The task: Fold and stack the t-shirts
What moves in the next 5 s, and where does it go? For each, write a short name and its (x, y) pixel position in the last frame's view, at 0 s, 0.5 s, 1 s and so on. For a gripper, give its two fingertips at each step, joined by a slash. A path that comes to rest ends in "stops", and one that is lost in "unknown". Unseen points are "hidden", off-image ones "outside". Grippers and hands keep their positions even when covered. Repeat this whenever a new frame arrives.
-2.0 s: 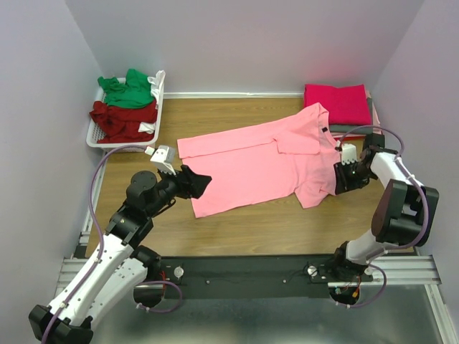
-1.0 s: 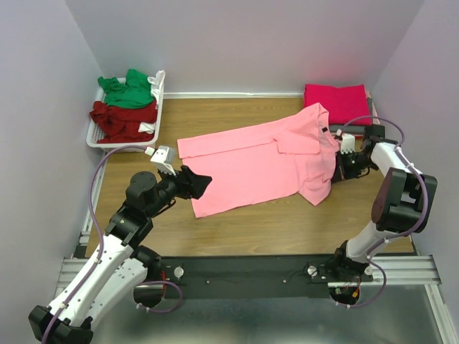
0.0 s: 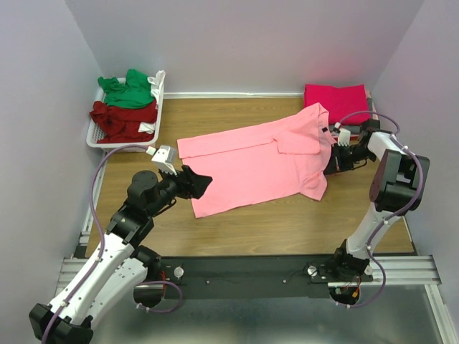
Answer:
robot's left gripper: (195, 174)/(211, 177) (196, 174)/(212, 178) (196, 174)/(212, 178) (196, 175)/(213, 178) (197, 175)/(213, 178) (197, 175)/(213, 179) (198, 175)/(214, 179) (201, 177)/(216, 180) (208, 195)/(221, 196) (205, 199)/(218, 197) (208, 192)/(221, 193)
robot's right gripper: (324, 173)/(324, 173) (320, 165)/(321, 165) (320, 159)/(324, 159) (326, 164)/(330, 164) (330, 169)/(334, 169) (330, 171)/(331, 171) (347, 186)/(347, 186) (356, 203)/(356, 203) (349, 213)/(349, 213) (348, 208)/(363, 202) (349, 221)/(352, 205)

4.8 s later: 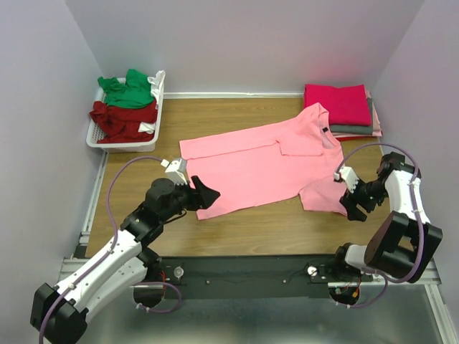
robot's left gripper: (206, 193)/(219, 193) (210, 193)/(223, 194) (211, 192)/(223, 194) (211, 196)/(224, 196) (203, 208)/(213, 204) (196, 223)/(207, 215) (197, 220)/(204, 215) (200, 214)/(200, 214) (201, 207)/(201, 207) (199, 200)/(199, 200) (193, 191)/(193, 191)
robot's right gripper: (349, 218)/(356, 203) (344, 223)/(347, 209) (345, 210)/(345, 210) (348, 203)/(348, 203) (346, 203)/(346, 203) (345, 200)/(345, 200) (345, 199)/(345, 199) (345, 198)/(345, 198) (348, 186)/(348, 186) (350, 172)/(350, 172) (351, 165)/(351, 165)

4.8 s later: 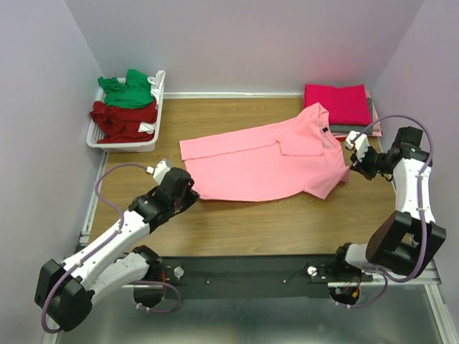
robot's left gripper: (197, 194)/(197, 194) (186, 185)/(186, 185) (188, 172)/(188, 172) (189, 166)/(189, 166) (189, 162)/(189, 162) (188, 163)/(188, 163) (188, 162)/(188, 162) (189, 178)/(189, 178) (192, 194)/(192, 194) (200, 206)/(200, 206) (200, 216)/(200, 216)
robot's right gripper: (351, 168)/(351, 168) (351, 159)/(351, 159) (346, 148)/(346, 148) (343, 141)/(343, 141) (338, 136)/(338, 136) (334, 133)/(334, 133) (334, 131)/(334, 131) (336, 145)/(336, 145) (342, 170)/(342, 170) (345, 177)/(345, 177) (348, 172)/(348, 172)

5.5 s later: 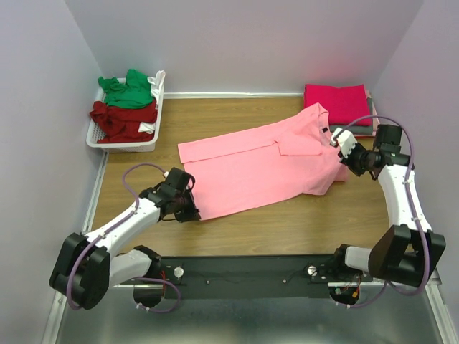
robot's left gripper: (200, 217)/(200, 217) (195, 204)/(195, 204) (194, 190)/(194, 190) (191, 188)/(191, 188) (190, 187)/(190, 187) (190, 188)/(190, 188) (190, 188)/(190, 188) (189, 187)/(189, 187) (181, 178)/(193, 172) (176, 166)/(190, 166) (175, 162)/(189, 163)
robot's right gripper: (345, 163)/(345, 163) (340, 148)/(340, 148) (332, 135)/(332, 135) (329, 132)/(329, 132) (322, 128)/(322, 128) (317, 120)/(317, 120) (315, 122)/(315, 122) (314, 121)/(314, 121) (312, 122)/(312, 122) (313, 120)/(313, 120) (304, 116)/(310, 113)

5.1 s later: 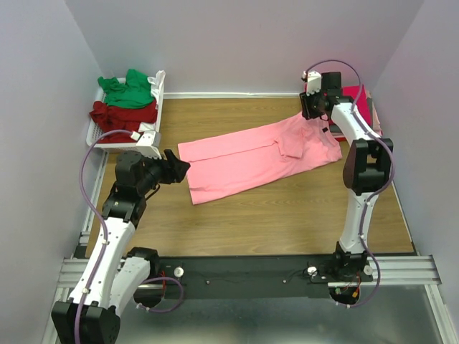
pink t-shirt: (261, 156) (261, 156) (261, 156) (261, 155) (261, 155) (262, 154) (262, 154) (262, 154) (262, 154) (257, 167) (251, 182)
robot's left gripper: (175, 162)/(189, 163) (175, 160)/(189, 163) (175, 160)/(189, 163) (175, 161)/(189, 163) (176, 161)/(189, 163) (176, 161)/(189, 163) (176, 161)/(189, 163) (167, 158)/(181, 161) (136, 160)/(153, 155) (129, 163)/(144, 156) (135, 159)/(152, 154)
robot's right gripper: (303, 115)/(309, 113) (298, 141)/(305, 138) (297, 150)/(305, 148) (297, 152)/(301, 151) (291, 144)/(291, 144) (279, 129)/(284, 129) (285, 144)/(293, 136) (224, 217)/(219, 201) (205, 204)/(203, 192) (203, 200)/(203, 200) (213, 255)/(213, 255)

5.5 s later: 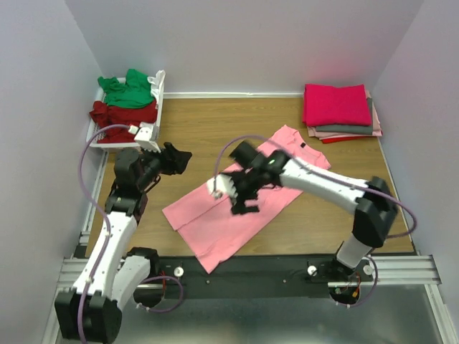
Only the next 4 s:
pink t-shirt: (245, 198) (245, 198) (245, 198) (245, 198) (244, 196) (233, 189) (220, 183) stops
robot's left gripper: (176, 150)/(191, 152) (241, 125)/(252, 132) (264, 139)/(272, 144) (266, 142)/(270, 145) (266, 144)/(266, 144) (234, 131)/(234, 131) (210, 126)/(211, 126) (191, 95)/(206, 94) (156, 123)/(178, 126)
robot's right gripper: (240, 214)/(232, 191) (315, 158)/(332, 150) (319, 156)/(333, 150) (318, 155)/(333, 150) (319, 155)/(333, 150) (320, 155)/(334, 150) (318, 157)/(332, 153) (280, 148)/(290, 147) (265, 130)/(272, 133)

